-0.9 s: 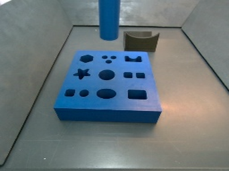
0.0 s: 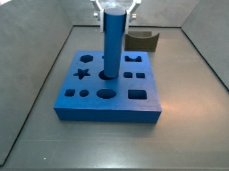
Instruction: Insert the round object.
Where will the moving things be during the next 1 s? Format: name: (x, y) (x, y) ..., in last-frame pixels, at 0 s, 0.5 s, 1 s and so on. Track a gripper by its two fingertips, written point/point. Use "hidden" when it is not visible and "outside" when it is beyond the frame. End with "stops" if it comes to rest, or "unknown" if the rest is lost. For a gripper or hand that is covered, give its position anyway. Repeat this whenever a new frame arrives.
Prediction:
blue cylinder: (113, 43) (107, 46) (106, 52)
blue block with shaped holes: (109, 87) (109, 87) (105, 84)
robot gripper: (102, 32)/(126, 34) (96, 36)/(120, 38) (95, 47)/(117, 50)

